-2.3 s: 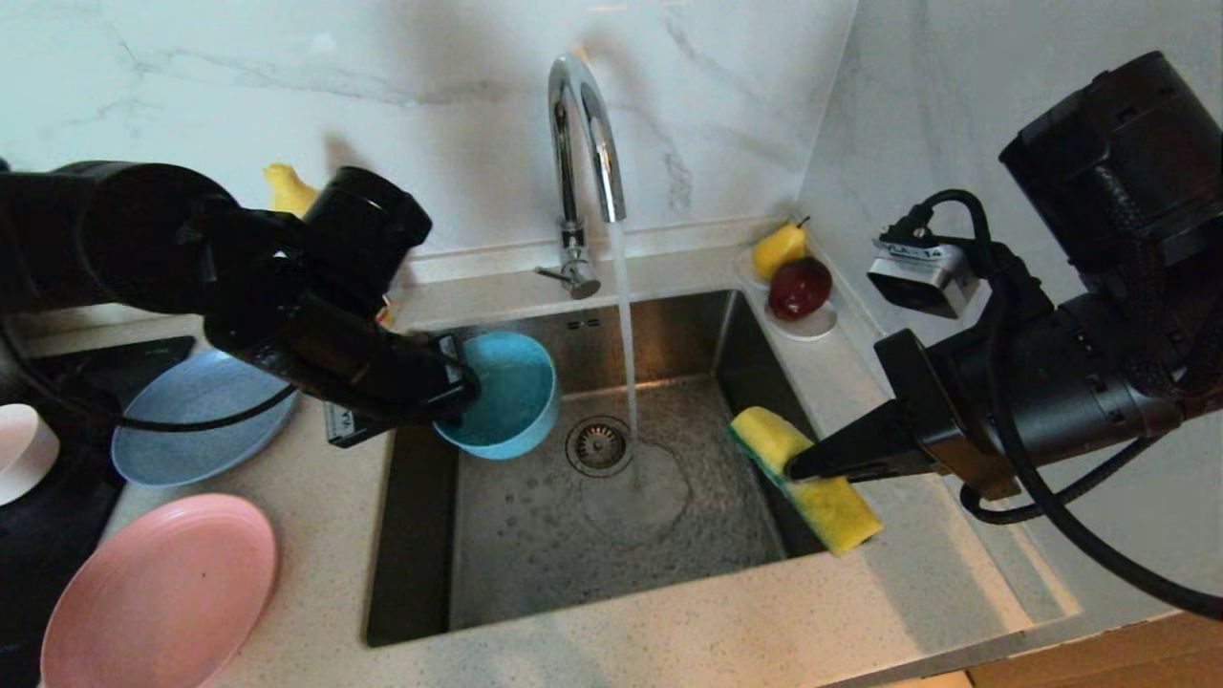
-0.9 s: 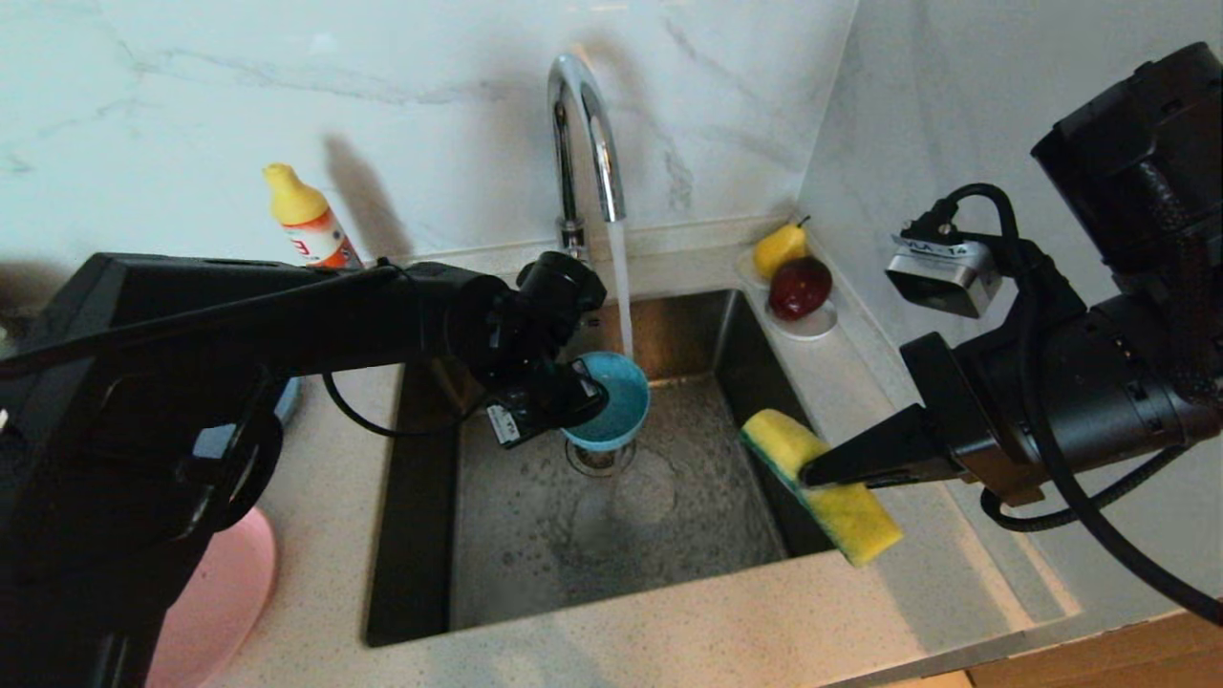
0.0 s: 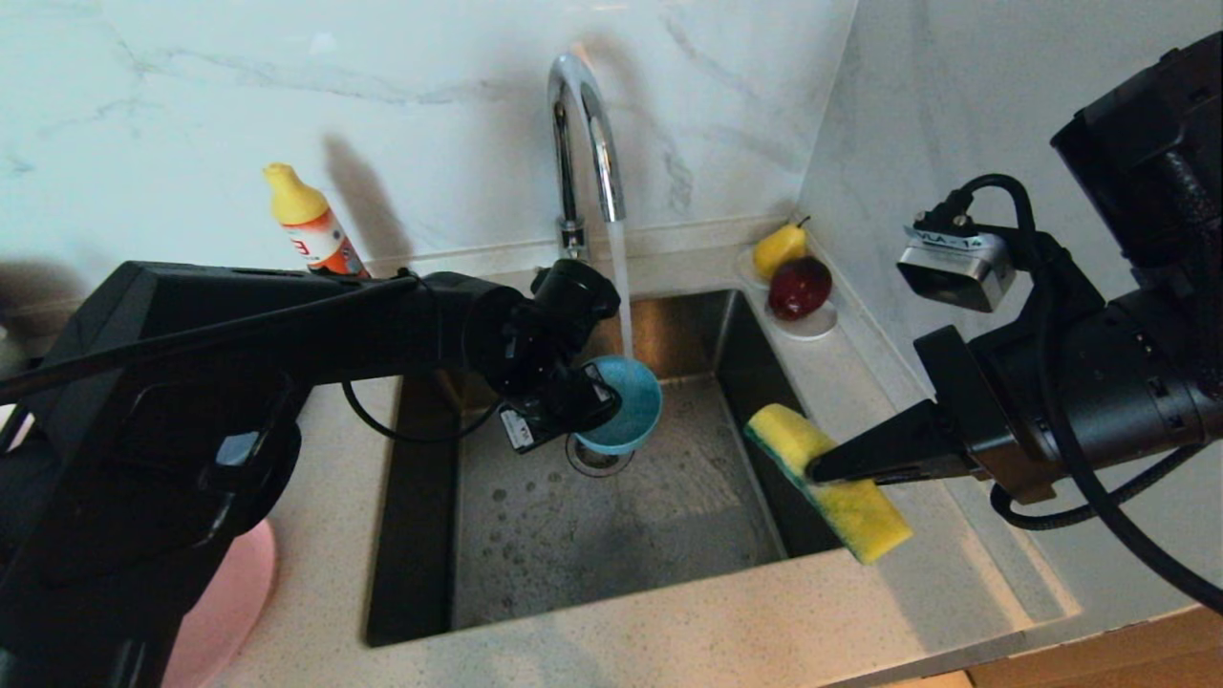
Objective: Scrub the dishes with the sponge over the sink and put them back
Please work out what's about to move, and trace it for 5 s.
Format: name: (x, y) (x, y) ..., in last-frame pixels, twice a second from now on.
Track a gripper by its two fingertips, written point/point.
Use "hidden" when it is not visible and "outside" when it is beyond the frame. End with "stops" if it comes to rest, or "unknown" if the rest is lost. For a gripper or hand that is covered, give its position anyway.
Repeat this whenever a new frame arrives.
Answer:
teal bowl: (613, 405) (609, 406) (568, 382) (510, 293) (474, 247) (439, 204) (410, 173) (417, 225) (449, 394) (517, 461) (578, 431)
yellow and green sponge: (826, 484) (829, 480) (826, 487) (806, 503) (800, 515) (795, 527) (791, 536) (793, 532) (787, 557) (742, 612) (671, 618)
robot's left gripper: (569, 426)/(571, 426) (565, 428)/(566, 427) (514, 402)/(516, 402) (454, 314)/(456, 313) (425, 227)/(427, 226) (400, 179)/(402, 179) (351, 163)/(354, 162) (349, 188)/(352, 188) (393, 391)/(396, 391) (475, 426)/(477, 426) (518, 405)/(521, 405)
robot's right gripper: (821, 470)/(822, 471) (825, 467)/(826, 468) (819, 476)/(821, 477) (799, 492)/(801, 493) (789, 506)/(791, 507) (790, 519)/(792, 520) (785, 525)/(787, 526) (786, 523)/(788, 524) (779, 534)/(781, 535) (726, 620)/(728, 619) (655, 608)/(657, 608)

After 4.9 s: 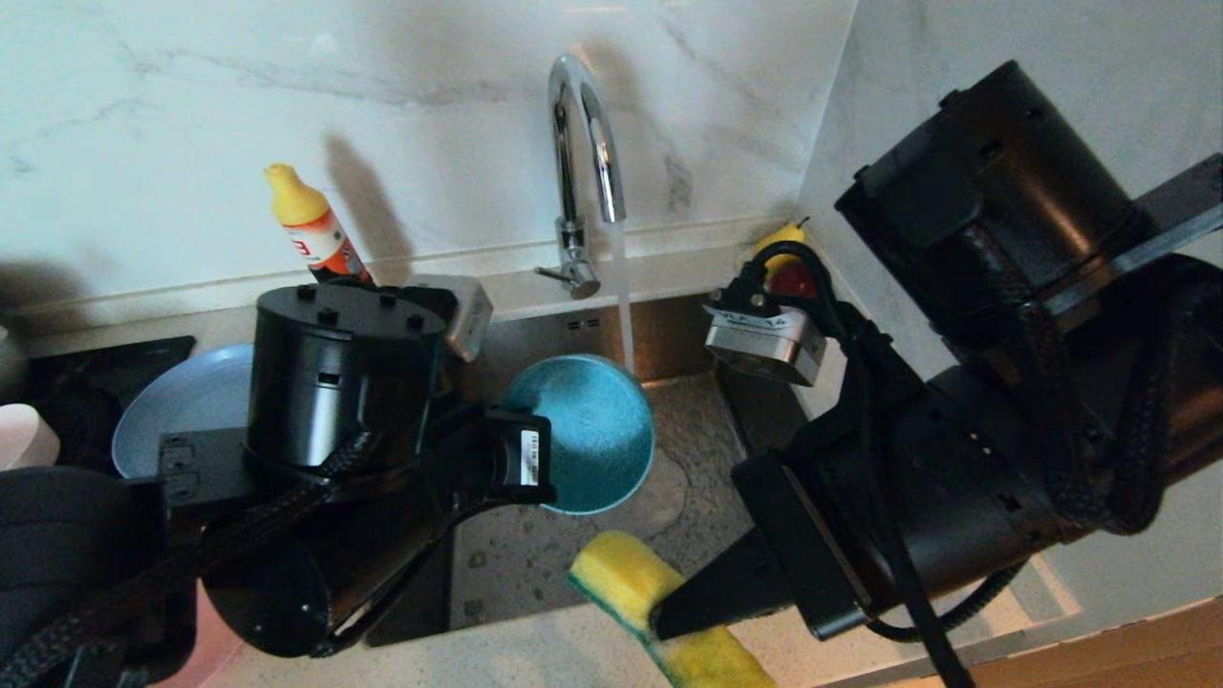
teal bowl: (575, 434) (595, 416) (605, 435) (616, 439) (620, 447) (617, 438) (610, 422) stops
yellow and green sponge: (673, 629) (656, 544) (650, 494) (637, 470) (639, 451) (671, 446) (676, 468) (640, 507) (617, 520) (660, 469) (678, 427)
robot's left gripper: (515, 409)/(517, 409) (534, 397)/(536, 397) (541, 412)/(543, 412) (552, 413)/(555, 413) (555, 426)/(558, 426) (552, 415)/(555, 415) (545, 400)/(548, 400) stops
robot's right gripper: (663, 614)/(665, 613) (653, 530)/(655, 530) (650, 479)/(652, 480) (633, 464)/(635, 465) (632, 437)/(634, 438) (670, 436)/(672, 437) (674, 458)/(676, 459) (634, 497)/(636, 498) (608, 511)/(610, 511) (668, 454)/(670, 455) (687, 416)/(689, 417)

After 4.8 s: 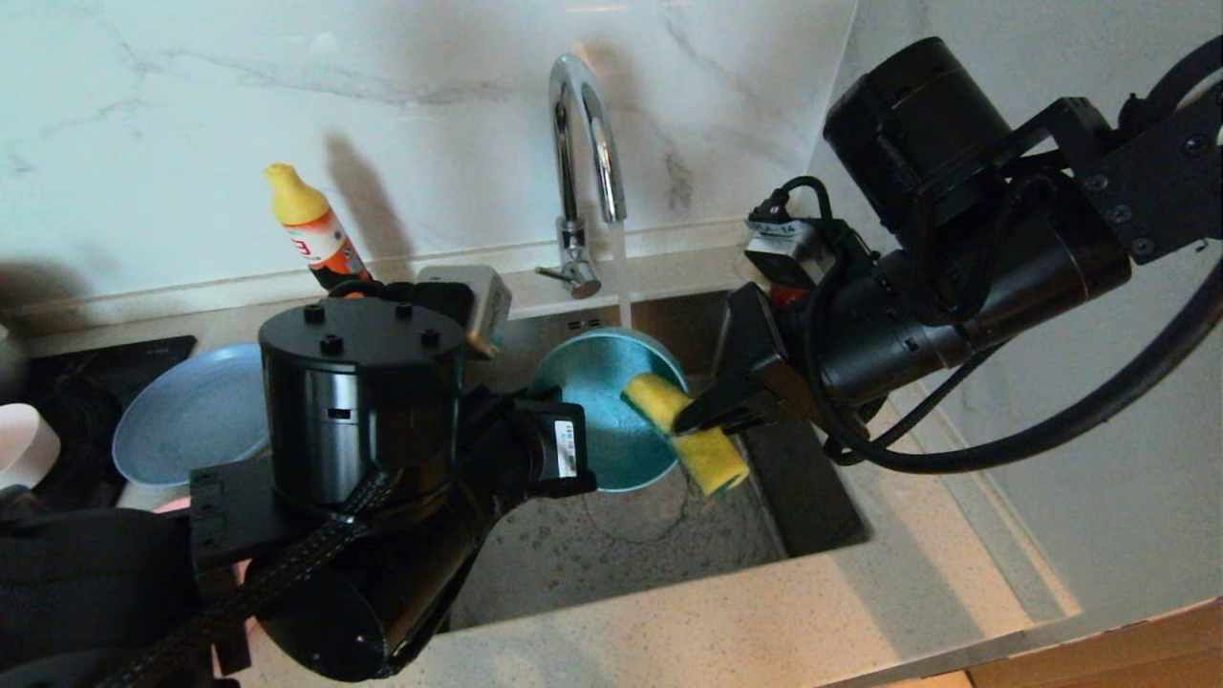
teal bowl: (610, 409) (608, 427) (607, 425) (606, 422) (604, 416) (602, 408) (599, 401) (587, 400) (576, 399) (570, 396) (585, 386)
yellow and green sponge: (684, 434) (670, 418) (678, 421) (687, 426) (672, 453) (634, 499) (611, 534) (677, 498) (744, 463) (800, 435) (817, 441)
robot's left gripper: (544, 391)/(547, 391) (544, 406)/(546, 406) (545, 416)/(548, 416) (543, 407)/(546, 407) (540, 388)/(543, 388) (534, 377)/(537, 377) (538, 381)/(541, 381) (520, 377)/(522, 377) (490, 401)/(493, 401) (521, 410)/(523, 409) (547, 408)/(549, 407)
robot's right gripper: (686, 425)/(688, 426) (672, 402)/(674, 403) (645, 407)/(647, 408) (691, 405)/(693, 406) (674, 446)/(676, 447) (627, 502)/(629, 503) (596, 530)/(598, 531) (637, 487)/(640, 487) (742, 398)/(744, 400) (796, 421)/(798, 422) (824, 429)/(825, 430)

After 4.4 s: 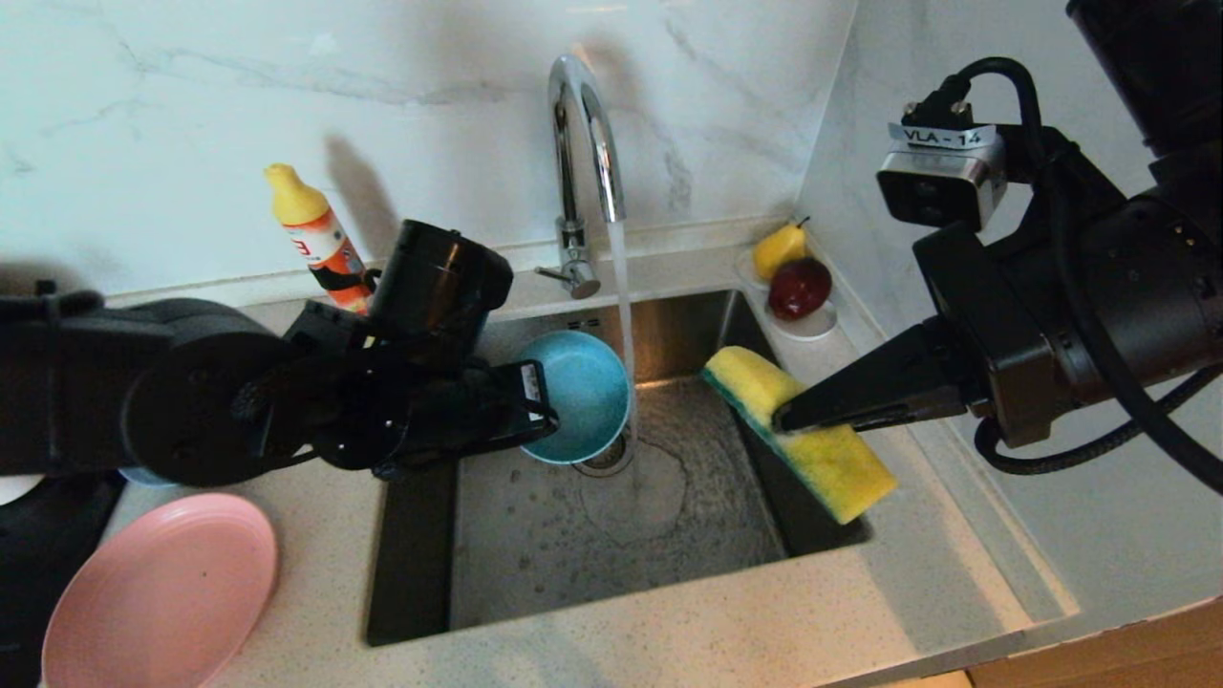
teal bowl: (568, 398) (582, 388) (596, 378) (605, 376) (610, 378) (599, 380) (589, 386) (580, 391) (525, 341) (467, 282) (428, 212)
yellow and green sponge: (797, 434) (814, 439) (830, 445) (836, 449) (833, 453) (830, 460) (831, 463) (833, 466) (828, 476) (823, 486) (820, 493)
robot's left gripper: (513, 405)/(515, 405) (545, 411)/(547, 410) (552, 397)/(554, 397) (562, 392)/(564, 391) (563, 401)/(565, 400) (554, 402)/(556, 401) (560, 407)/(562, 406) (535, 415)/(537, 414) (453, 371)/(455, 370) (413, 289)/(415, 289) (373, 219)/(376, 219)
robot's right gripper: (788, 418)/(790, 419) (821, 425)/(822, 426) (827, 432)/(828, 433) (825, 435)/(827, 436) (824, 439)/(825, 440) (821, 447)/(822, 448) (821, 450)/(823, 451) (823, 453)/(825, 454) (817, 467)/(818, 468) (815, 473)/(817, 474) (811, 480)/(813, 481)

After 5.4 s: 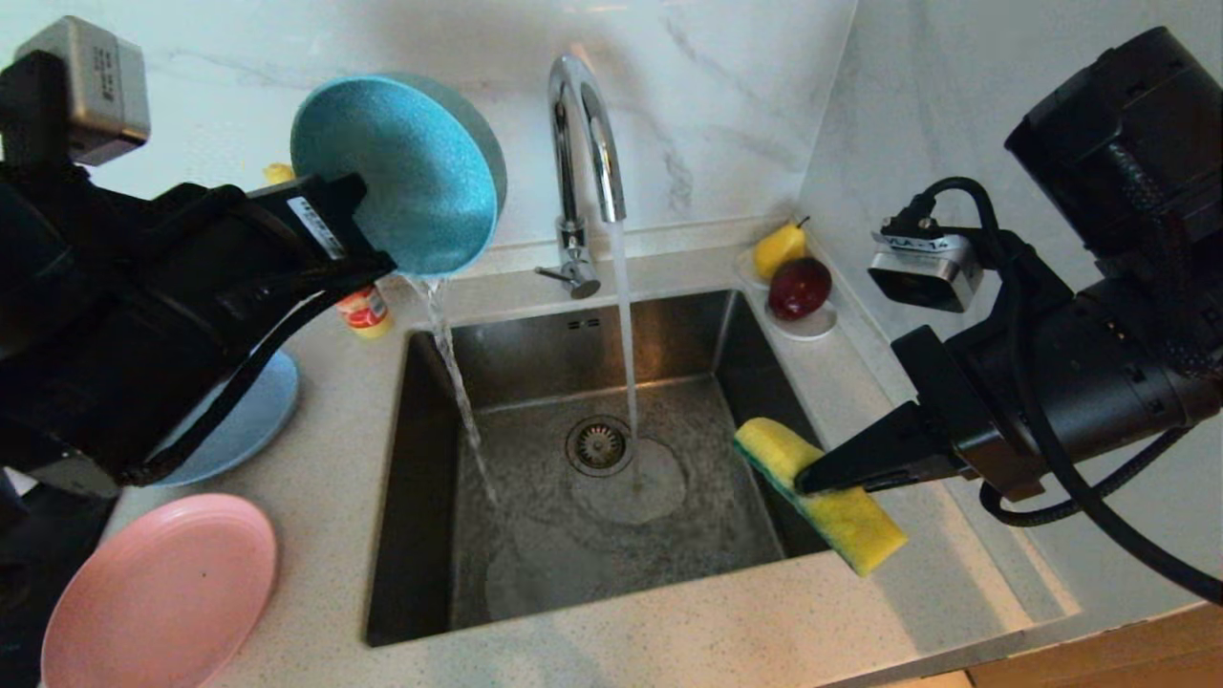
teal bowl: (399, 176) (369, 146) (383, 236) (403, 323) hidden hidden hidden hidden hidden hidden hidden
robot's left gripper: (348, 186)/(351, 186) (312, 143)/(315, 142) (348, 249)/(351, 248) (312, 351)/(314, 350) (107, 377)/(110, 375) outside outside outside outside outside outside
robot's right gripper: (810, 483)/(811, 483) (808, 483)/(810, 484) (816, 491)/(818, 491) (831, 488)/(833, 489) (833, 494)/(835, 495) (810, 479)/(811, 480) stops

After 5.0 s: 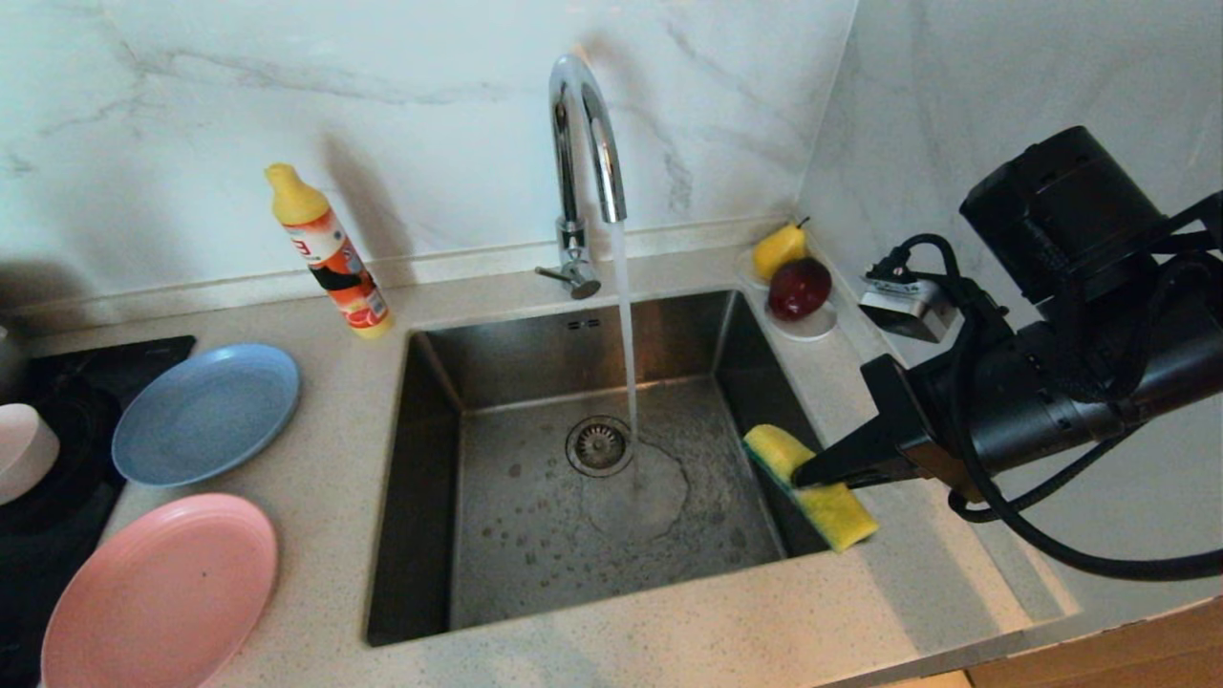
robot's left gripper: outside outside outside outside outside outside outside (23, 452)/(30, 448) (41, 493)/(110, 454) (56, 511)/(143, 456) (72, 504)/(159, 441)
robot's right gripper: (805, 478)/(807, 479) (806, 480)/(807, 481) (808, 483)/(810, 484) (810, 484)/(811, 485) (811, 482)/(812, 483) (813, 485)/(814, 485) (813, 485)/(815, 486) (811, 486)/(812, 487) (815, 482)/(817, 483) (820, 485)/(821, 486) (827, 491)/(829, 492)

